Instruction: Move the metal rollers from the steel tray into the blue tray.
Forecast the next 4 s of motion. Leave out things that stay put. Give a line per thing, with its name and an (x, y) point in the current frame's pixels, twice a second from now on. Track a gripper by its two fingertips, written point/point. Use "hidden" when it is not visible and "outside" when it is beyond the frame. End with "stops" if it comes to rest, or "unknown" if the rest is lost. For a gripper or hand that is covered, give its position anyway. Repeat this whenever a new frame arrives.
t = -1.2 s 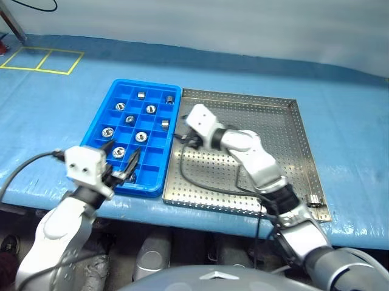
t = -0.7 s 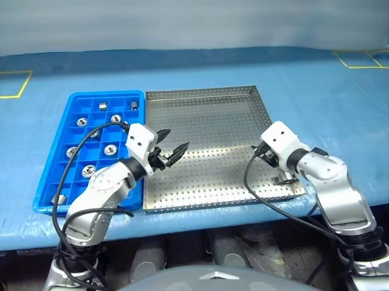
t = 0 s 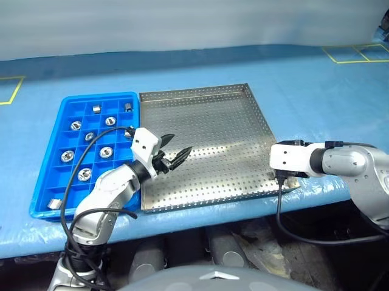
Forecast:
metal roller: hidden hidden hidden hidden (199, 119) (171, 136) (143, 153) (142, 165) (139, 168)
left gripper: (174, 135)/(193, 147) (172, 136)/(190, 148) (171, 136)/(189, 148) (167, 135)/(186, 146) (114, 130)/(137, 143) (106, 151)/(130, 161) (98, 171)/(123, 179) (99, 161)/(123, 171) (149, 129)/(168, 141)
right gripper: (275, 174)/(277, 155) (278, 177)/(281, 162) (280, 177)/(281, 167) (265, 167)/(267, 158) (194, 126)/(204, 117) (166, 142)/(175, 133) (138, 158)/(146, 149) (140, 160)/(148, 141) (221, 125)/(236, 112)

